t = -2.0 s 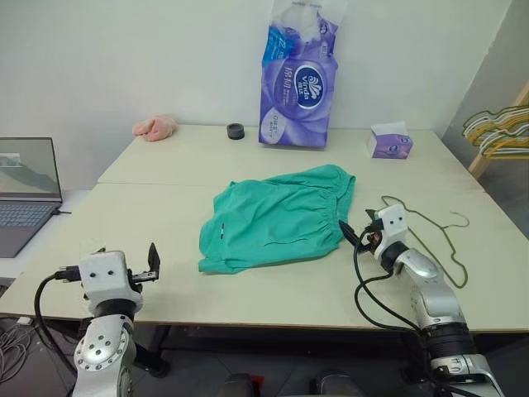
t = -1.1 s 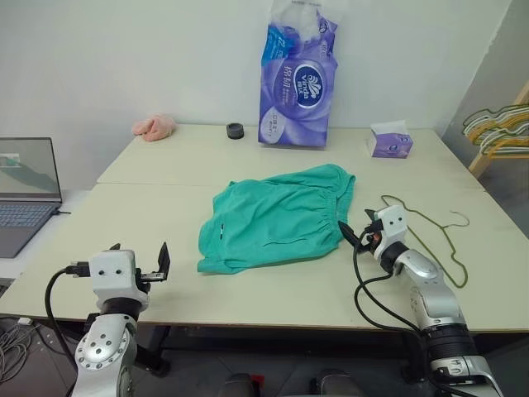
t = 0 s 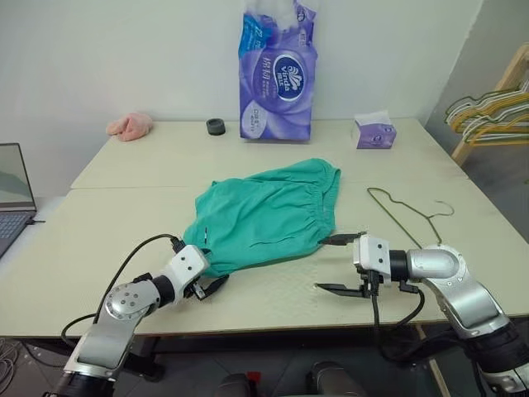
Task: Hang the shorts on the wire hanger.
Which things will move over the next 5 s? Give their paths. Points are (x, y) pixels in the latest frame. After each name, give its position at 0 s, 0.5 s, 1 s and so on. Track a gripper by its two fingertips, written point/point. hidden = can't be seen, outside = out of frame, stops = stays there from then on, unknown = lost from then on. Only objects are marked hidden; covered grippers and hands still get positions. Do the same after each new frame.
green shorts: (262, 216) (256, 213) (252, 206) (250, 190) (229, 155) (243, 211) (260, 259) (258, 270) (258, 273) (248, 278) (246, 280)
green wire hanger: (418, 226) (411, 222) (409, 222) (406, 221) (393, 215) (393, 215) (397, 218) (397, 218) (397, 218) (385, 214) (375, 203)
left gripper: (210, 251)/(229, 275) (201, 255)/(210, 262) (193, 236)/(198, 239) (187, 220)/(190, 223) (161, 129)/(164, 134) (194, 259)/(196, 263) (208, 342)/(210, 345) (224, 342)/(222, 377) (237, 254)/(253, 286) (254, 218)/(270, 252) (243, 202)/(260, 235)
right gripper: (317, 241)/(314, 285) (313, 227)/(313, 262) (297, 218)/(298, 245) (293, 203)/(293, 208) (303, 130)/(303, 135) (319, 220)/(320, 225) (331, 279)/(334, 284) (336, 284)/(353, 313) (374, 203)/(364, 231) (408, 202)/(388, 221) (406, 197)/(390, 211)

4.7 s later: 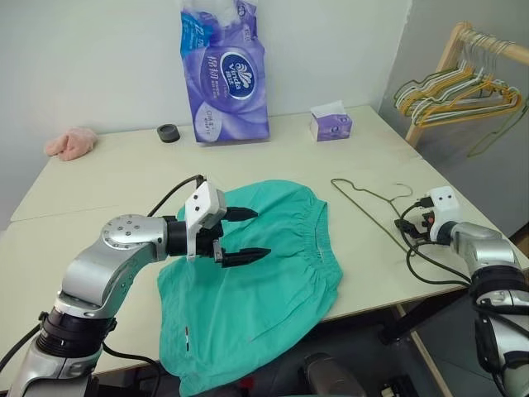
green wire hanger: (382, 213) (371, 197) (361, 182) (325, 178) (276, 189) (264, 191) (262, 190) (265, 208) (274, 217) (280, 224) (297, 226)
left gripper: (259, 214)/(272, 251) (233, 194)/(251, 225) (207, 174)/(231, 199) (201, 173)/(224, 194) (221, 197)/(237, 219) (230, 218)/(241, 237) (236, 232)/(239, 237) (232, 244)/(235, 250) (236, 249)/(239, 255) (241, 249)/(243, 256) (216, 226)/(223, 237)
right gripper: (414, 204)/(394, 221) (400, 192)/(387, 204) (386, 180)/(381, 186) (352, 172)/(350, 176) (306, 175)/(306, 180) (295, 170)/(295, 175) (294, 177)/(294, 189) (318, 187)/(314, 221) (317, 211)/(316, 236) (314, 235)/(315, 246) (330, 247)/(328, 253)

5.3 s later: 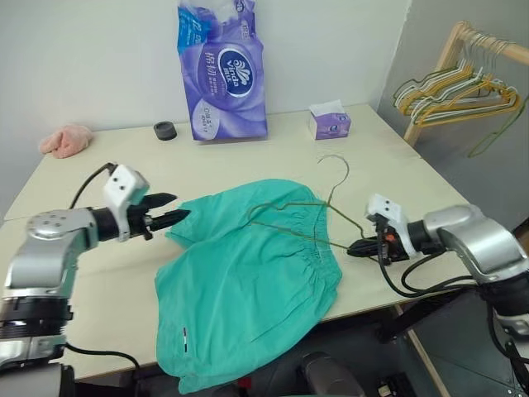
green shorts: (246, 280) (246, 280) (246, 280) (243, 279) (244, 279) (238, 278) (234, 277) (232, 276) (229, 275) stops
green wire hanger: (320, 221) (369, 232) (375, 243) (370, 245) (364, 236) (340, 233) (318, 224) (298, 215) (277, 206) (269, 210) (268, 214)
left gripper: (178, 197)/(191, 211) (198, 237)/(204, 255) (198, 233)/(204, 251) (196, 233)/(203, 250) (195, 234)/(202, 251) (196, 232)/(204, 249) (199, 216)/(207, 237) (203, 190)/(213, 218) (208, 164)/(218, 199) (216, 182)/(222, 220) (218, 207)/(225, 231)
right gripper: (348, 248)/(346, 253) (381, 269)/(379, 272) (385, 281)/(384, 285) (377, 285)/(376, 288) (369, 272)/(367, 275) (344, 267)/(342, 271) (327, 255)/(326, 259) (316, 243)/(314, 246) (305, 230)/(303, 234) (299, 226)/(298, 230) (299, 226)/(298, 231)

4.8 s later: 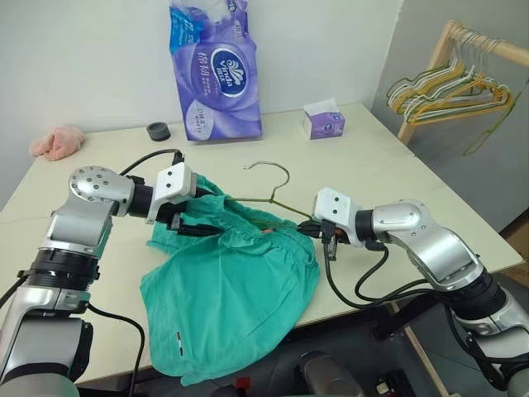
green shorts: (227, 277) (228, 280) (229, 280) (226, 281) (226, 281) (241, 271) (257, 270) (263, 275) (266, 277) (267, 278) (268, 281)
green wire hanger: (267, 214) (269, 214) (268, 206) (262, 203) (260, 197) (264, 171) (265, 178) (260, 202) (256, 210) (260, 199) (263, 211)
left gripper: (216, 194)/(225, 231) (221, 226)/(226, 231) (220, 225)/(226, 230) (217, 222)/(222, 227) (215, 218)/(221, 222) (218, 210)/(223, 214) (216, 220)/(221, 224) (209, 232)/(214, 236) (207, 234)/(212, 238) (213, 231)/(218, 235) (212, 242)/(217, 246)
right gripper: (298, 226)/(296, 230) (301, 227)/(300, 232) (344, 212)/(342, 244) (322, 243)/(307, 268) (307, 252)/(299, 261) (315, 243)/(312, 246) (330, 237)/(328, 239) (336, 240)/(334, 242) (339, 245)/(337, 247) (340, 252)/(338, 256) (343, 257)/(341, 259)

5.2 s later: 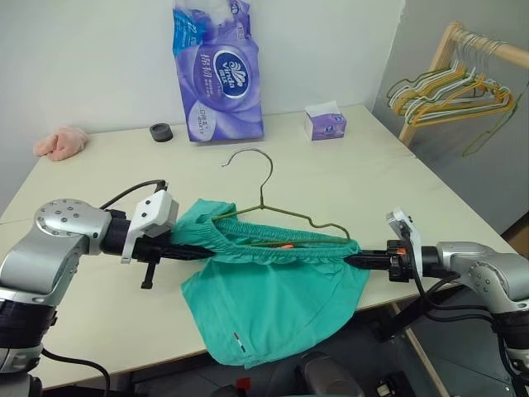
green shorts: (269, 282) (268, 282) (274, 275) (279, 274) (279, 274) (279, 275) (277, 273) (281, 273) (289, 273) (295, 273) (302, 276)
green wire hanger: (263, 222) (256, 235) (266, 237) (270, 240) (271, 241) (272, 241) (272, 232) (276, 228) (281, 225) (288, 221) (298, 222)
left gripper: (211, 250)/(216, 254) (201, 254)/(206, 257) (216, 254)/(221, 258) (220, 257)/(225, 261) (221, 257)/(226, 261) (222, 257)/(226, 261) (214, 224)/(225, 246) (211, 218)/(222, 247) (213, 217)/(224, 246) (214, 216)/(219, 238) (213, 218)/(218, 233)
right gripper: (345, 257)/(343, 260) (341, 255)/(341, 257) (318, 237)/(317, 241) (326, 227)/(318, 256) (320, 233)/(316, 255) (309, 240)/(307, 256) (311, 245)/(309, 251) (317, 248)/(315, 252) (325, 249)/(323, 253) (334, 249)/(331, 254) (344, 254)/(341, 259)

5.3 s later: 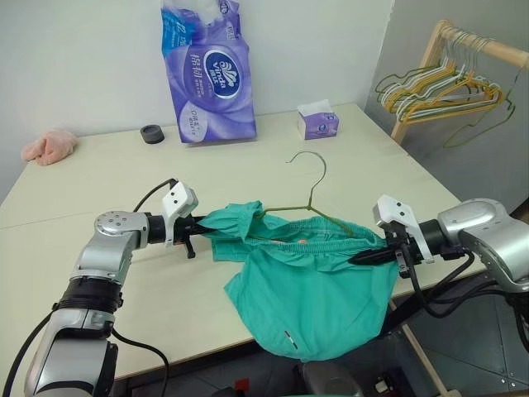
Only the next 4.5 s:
green shorts: (306, 277) (305, 276) (306, 267) (339, 268) (395, 279) (434, 253) (473, 227) (504, 207) (500, 202) (494, 197)
green wire hanger: (304, 223) (302, 218) (311, 209) (368, 216) (450, 230) hidden hidden hidden hidden hidden
left gripper: (212, 219)/(217, 230) (216, 219)/(225, 234) (207, 211)/(221, 231) (245, 200)/(257, 229) (314, 192)/(322, 233) (353, 183)/(360, 228) (391, 174)/(398, 222) (429, 166)/(433, 218) (438, 155)/(444, 206) (441, 145)/(449, 195)
right gripper: (350, 256)/(347, 261) (347, 251)/(344, 256) (349, 245)/(347, 248) (394, 259)/(391, 262) (464, 279)/(461, 283) outside outside outside outside outside

